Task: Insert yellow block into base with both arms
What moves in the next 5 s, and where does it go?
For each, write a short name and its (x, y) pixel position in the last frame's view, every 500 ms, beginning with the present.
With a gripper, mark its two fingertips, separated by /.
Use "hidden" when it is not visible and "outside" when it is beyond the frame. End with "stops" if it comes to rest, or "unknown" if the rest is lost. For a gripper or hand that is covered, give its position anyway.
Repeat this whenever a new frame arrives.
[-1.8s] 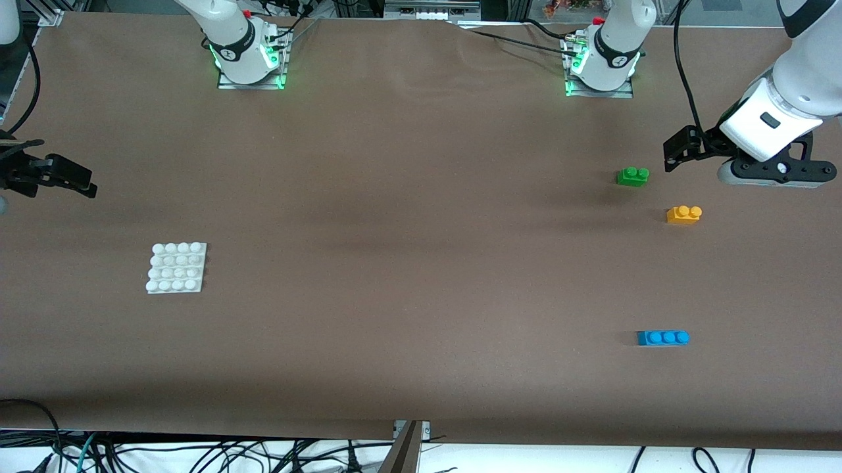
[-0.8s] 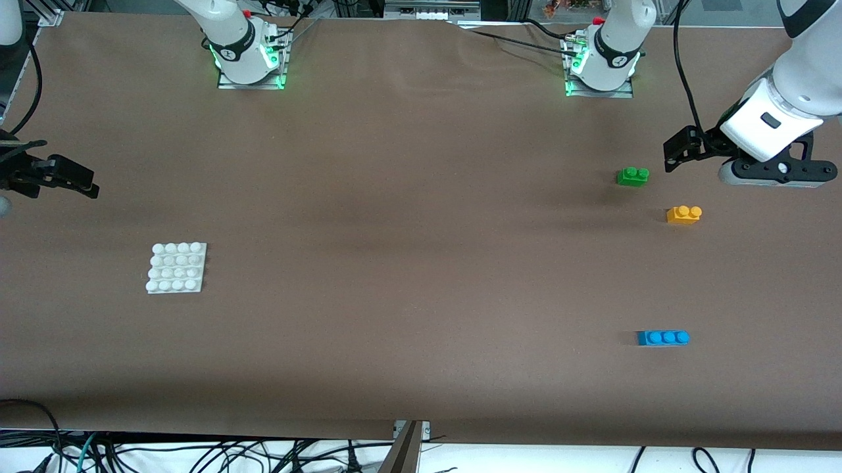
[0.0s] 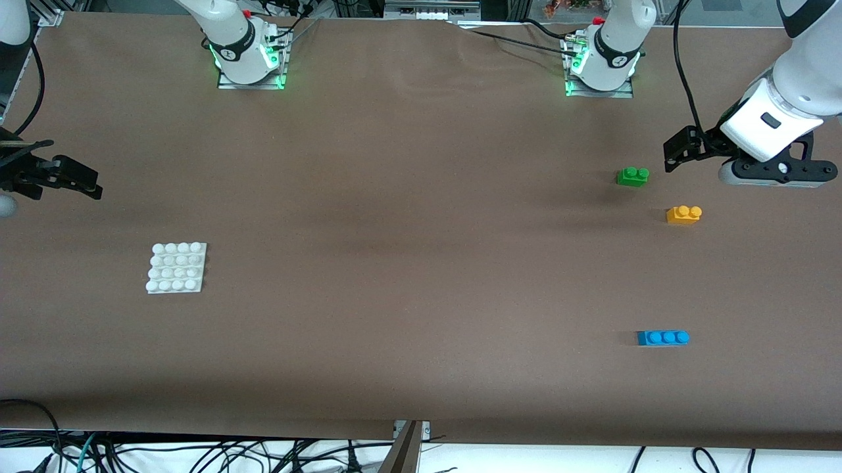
robot's right gripper: (42, 194)/(97, 194) (42, 194)/(97, 194) (41, 194)/(96, 194) (37, 194)/(93, 194) (37, 194)/(93, 194) (48, 206)/(100, 209) (86, 236)/(129, 240) (125, 254)/(163, 257) (139, 267)/(175, 270) (142, 270)/(178, 272) (148, 269)/(183, 271)

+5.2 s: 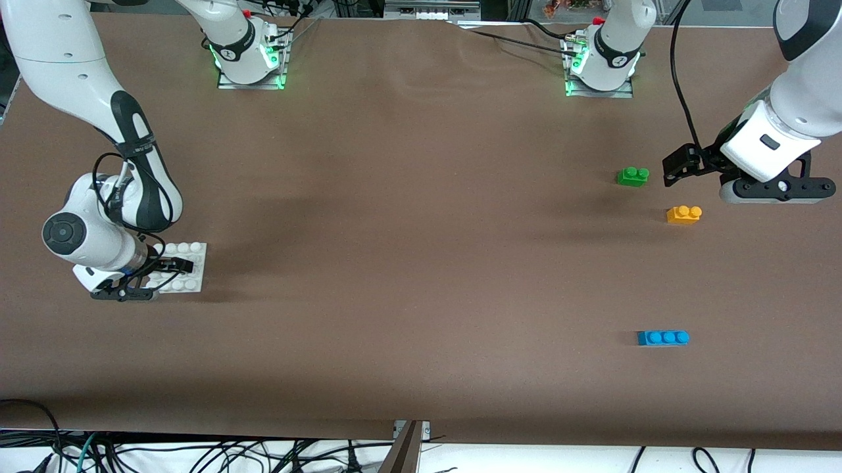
white studded base: (176, 268) (183, 268) (202, 272) (250, 271) (297, 269) (341, 263) (357, 261) (357, 261) (357, 261) (388, 258) (414, 248)
robot's right gripper: (149, 270)/(185, 271) (156, 272)/(191, 273) (177, 277)/(211, 276) (218, 280)/(252, 279) (273, 272)/(306, 273) (327, 265)/(361, 266) (327, 265)/(361, 266) (327, 265)/(361, 266) (331, 265)/(365, 266) (355, 263)/(388, 263) (394, 252)/(428, 250)

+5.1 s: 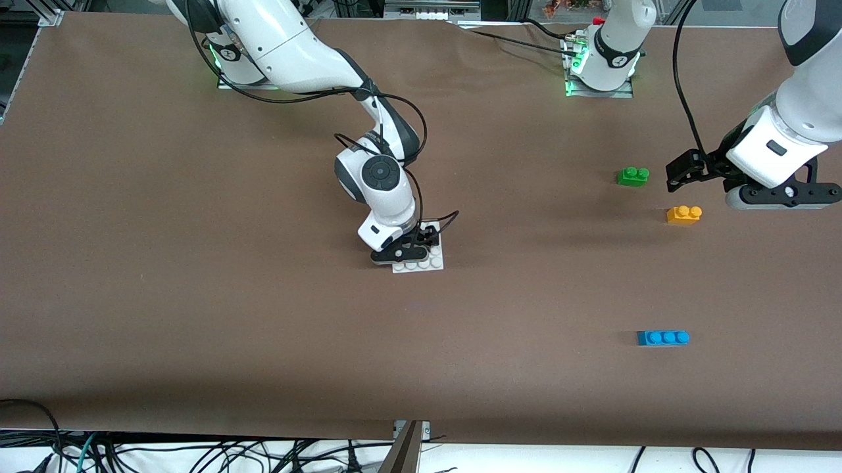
white studded base: (417, 247) (419, 247) (429, 246) (441, 244) (458, 238) stops
robot's left gripper: (671, 186)/(722, 186) (671, 186)/(722, 186) (671, 186)/(722, 186) (672, 186)/(723, 186) (673, 187)/(724, 186) (672, 187)/(723, 186) (668, 190)/(719, 190) (686, 205)/(734, 203) (691, 219)/(735, 220) (670, 227)/(710, 230) (673, 219)/(709, 221)
robot's right gripper: (394, 252)/(428, 250) (396, 251)/(430, 250) (401, 250)/(434, 250) (419, 246)/(452, 246) (438, 238)/(471, 239) (438, 241)/(471, 242) (417, 253)/(454, 254) (315, 291)/(358, 289) (208, 291)/(256, 289) (101, 247)/(155, 249) (26, 197)/(82, 205)

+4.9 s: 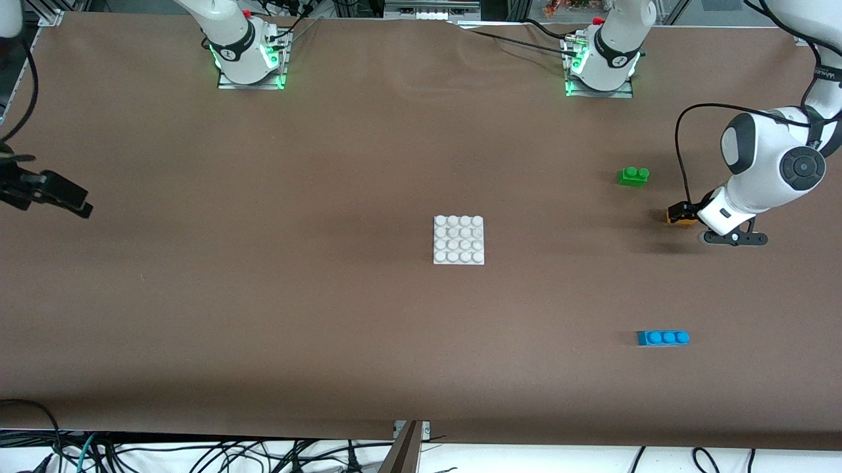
yellow block: (684, 214) (684, 214) (684, 214) (684, 214) (684, 214) (687, 217) (694, 214) (643, 213) (551, 218) hidden hidden
robot's left gripper: (673, 219)/(710, 220) (667, 220)/(701, 224) (665, 218)/(698, 222) (670, 213)/(703, 216) (671, 214)/(699, 217) (673, 216)/(697, 218) (689, 211)/(716, 214) (631, 211)/(659, 213) (521, 216)/(548, 217) (464, 231)/(489, 231) (450, 231)/(474, 232)
robot's right gripper: (31, 206)/(87, 213) (26, 183)/(82, 189) stops

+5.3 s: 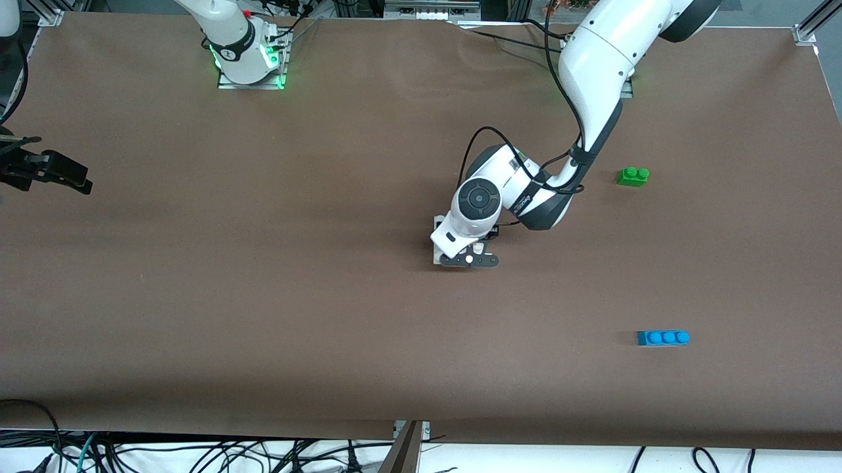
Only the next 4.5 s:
robot's left gripper: (452, 234)/(476, 235) (450, 233)/(474, 233) (448, 230)/(472, 231) (447, 227)/(471, 228) (446, 228)/(472, 228) (448, 229)/(482, 227) (481, 220)/(522, 215) (535, 214)/(582, 202) (601, 209)/(654, 204) (662, 164)/(717, 164)

